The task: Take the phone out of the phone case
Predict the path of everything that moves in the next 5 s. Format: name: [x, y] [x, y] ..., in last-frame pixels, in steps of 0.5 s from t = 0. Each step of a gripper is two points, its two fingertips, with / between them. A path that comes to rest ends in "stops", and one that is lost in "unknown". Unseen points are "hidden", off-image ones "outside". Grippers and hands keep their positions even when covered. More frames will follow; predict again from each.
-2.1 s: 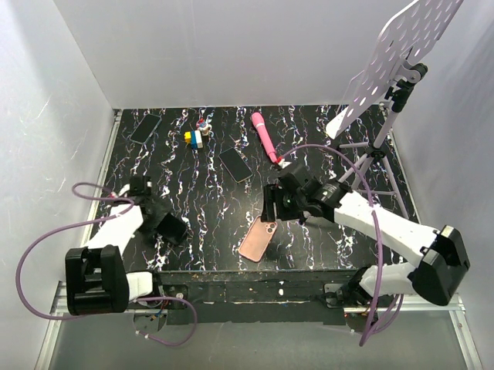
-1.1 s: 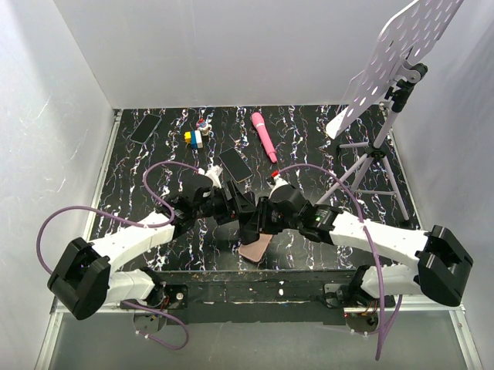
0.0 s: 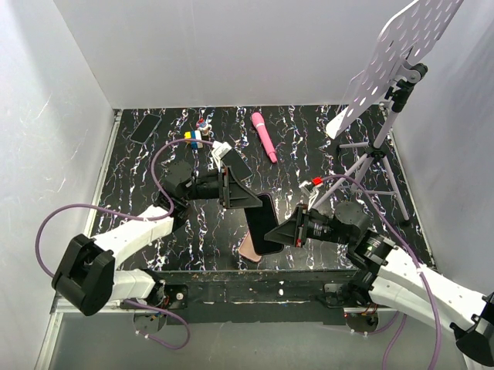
purple-edged black phone: [263, 224] [257, 222] [256, 220] [245, 208] [241, 211] [238, 213] [234, 212] [229, 205] [230, 193] [229, 189] [226, 189]
black phone case: [263, 224] [257, 222] [256, 220] [245, 208] [241, 211] [238, 213] [234, 212] [229, 205] [230, 193] [229, 189] [226, 189]
robot's left gripper: [262, 201]/[263, 203] [268, 203]/[267, 203] [265, 200]/[265, 200] [257, 189]/[257, 188] [255, 195]/[255, 195] [254, 194]/[254, 194] [253, 197]/[252, 196] [253, 196]/[253, 195] [247, 174]/[246, 173] [242, 167]/[242, 166] [240, 170]/[239, 167]
robot's right gripper: [265, 235]/[265, 234] [258, 232]/[258, 232] [256, 232]/[258, 230] [260, 246]/[263, 243] [252, 240]/[253, 238] [246, 241]/[246, 239] [244, 241]/[245, 238] [233, 239]/[234, 235] [240, 225]/[243, 218] [241, 218]/[243, 215] [233, 206]/[233, 206]

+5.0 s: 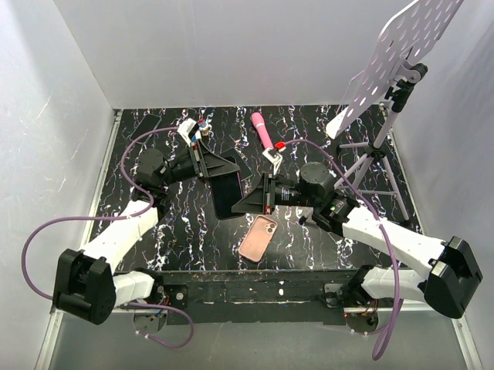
purple-edged black phone: [226, 189] [229, 186] [230, 183] [230, 184] [228, 184] [226, 184] [226, 182] [230, 181] stops
black phone case: [226, 189] [229, 186] [230, 183] [230, 184] [228, 184] [226, 184] [226, 182] [230, 181] stops
robot's left gripper: [240, 168]/[239, 167] [237, 179]/[237, 179] [239, 176]/[239, 176] [239, 178]/[238, 177] [237, 181]/[237, 180] [236, 182]/[235, 181] [239, 177]/[238, 176] [243, 174]/[242, 173] stops
robot's right gripper: [233, 207]/[233, 207] [235, 206]/[235, 206] [242, 214]/[242, 211] [239, 215]/[239, 213] [234, 217]/[235, 217] [228, 221]/[228, 219] [224, 218]/[225, 215] [231, 202]/[231, 202] [234, 221]/[236, 215] [232, 212]/[235, 209] [230, 208]/[231, 208]

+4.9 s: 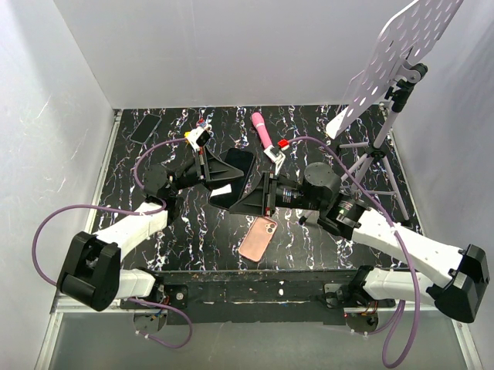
purple-edged black phone: [232, 179] [231, 178] [228, 179] [229, 178] [231, 176] [233, 170] [235, 166] [234, 162] [229, 153] [232, 162] [235, 173]
black phone case: [232, 179] [231, 178] [228, 179] [229, 178] [231, 176] [233, 170] [235, 166] [234, 162] [229, 153] [232, 162] [235, 173]
robot's left gripper: [245, 174]/[244, 172] [244, 173]/[242, 172] [241, 174]/[240, 173] [242, 173]/[241, 172] [244, 171]/[243, 170] [245, 165]/[244, 163] [247, 160]/[246, 158] [246, 156]/[245, 155] [241, 147]/[240, 145] [240, 146]/[238, 144] [245, 159]/[245, 157]
robot's right gripper: [230, 208]/[231, 207] [229, 210]/[230, 208] [227, 210]/[227, 208] [228, 210]/[228, 207] [230, 207]/[231, 204] [233, 200]/[234, 197] [235, 195]/[236, 193] [232, 191]/[233, 190] [228, 177]/[229, 177] [229, 176]/[231, 176] [232, 191]/[238, 189]

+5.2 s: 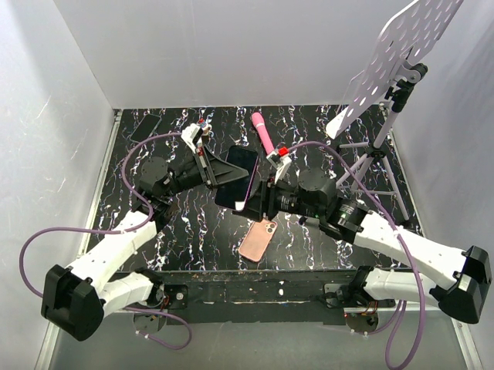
purple-edged black phone: [237, 178] [236, 185] [235, 185] [234, 186] [234, 186] [232, 184] [234, 186] [232, 184] [244, 181] [275, 178] [273, 179]
black phone case: [237, 178] [236, 185] [235, 185] [234, 186] [234, 186] [232, 184] [234, 186] [232, 184] [244, 181] [275, 178] [273, 179]
robot's left gripper: [249, 173]/[249, 172] [247, 179]/[247, 178] [246, 178]/[246, 177] [246, 180]/[246, 179] [245, 179]/[246, 178] [244, 178]/[244, 177] [245, 180]/[246, 179] [244, 178]/[244, 177] [243, 192]/[244, 185] [245, 195]/[247, 196] [253, 201]/[253, 203]
robot's right gripper: [234, 209]/[241, 204] [244, 225]/[251, 219] [247, 210]/[249, 210] [244, 210]/[246, 211] [242, 209]/[243, 210] [240, 208]/[242, 209] [240, 210]/[242, 210] [234, 206]/[236, 207] [239, 202]/[239, 202] [273, 202]/[273, 202] [271, 202]/[271, 202]

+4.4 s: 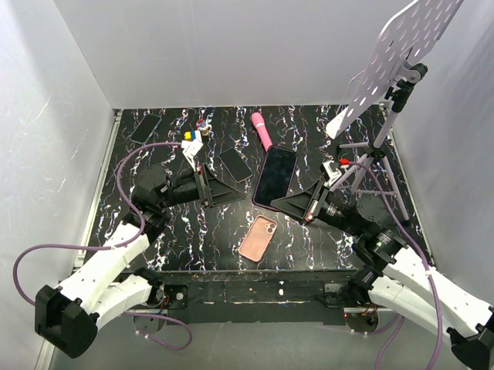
purple-edged black phone: [275, 178] [274, 179] [273, 180] [274, 180] [272, 179] [269, 184] [281, 185] [275, 188] [273, 194] [270, 202] [257, 198]
black phone case: [275, 178] [274, 179] [273, 180] [274, 180] [272, 179] [265, 189] [247, 235] [253, 238] [256, 241] stops
robot's left gripper: [243, 193]/[245, 194] [253, 201]/[252, 203] [254, 201]/[254, 202] [254, 201]/[254, 202] [255, 200]/[255, 201] [257, 200]/[258, 200] [237, 250]/[238, 249] [243, 252]/[244, 252] [240, 253]/[251, 251] [219, 210]/[239, 212] [256, 210]/[261, 207]
robot's right gripper: [271, 202]/[271, 202] [271, 202]/[271, 202] [268, 202]/[268, 202] [271, 203]/[271, 203] [269, 201]/[269, 201] [265, 209]/[265, 209] [279, 212]/[279, 212] [275, 215]/[275, 215] [270, 216]/[270, 216] [271, 227]/[271, 227] [260, 225]/[260, 225]

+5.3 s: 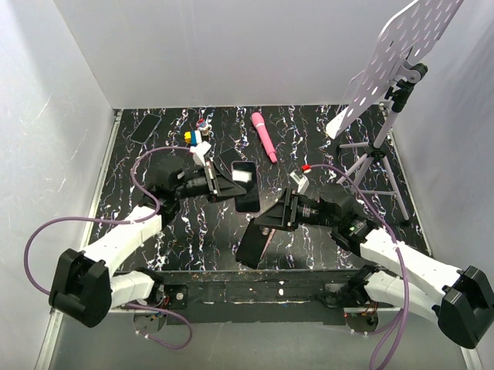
purple-edged black phone: [245, 187] [208, 177] [213, 170] stops
dark phone in clear case: [145, 128] [145, 128] [145, 128] [145, 128] [145, 128] [145, 128] [147, 129] [159, 130] [159, 143] [172, 160] [185, 178]
robot's left gripper: [245, 191]/[246, 191] [207, 185]/[208, 184] [215, 174]/[217, 170] [177, 168]/[196, 154] [134, 132]/[155, 123] [127, 135]/[146, 125] [135, 136]/[152, 124] [148, 140]/[170, 135] [152, 151]/[168, 146] [158, 186]/[181, 178] [161, 180]/[177, 175]
robot's right gripper: [255, 220]/[260, 222] [273, 220]/[284, 224] [279, 223]/[291, 226] [276, 225]/[288, 227] [271, 224]/[283, 224] [278, 221]/[290, 221] [283, 221]/[293, 221] [287, 223]/[297, 224] [289, 224]/[299, 225] [301, 231]/[309, 230] [305, 231]/[314, 232]

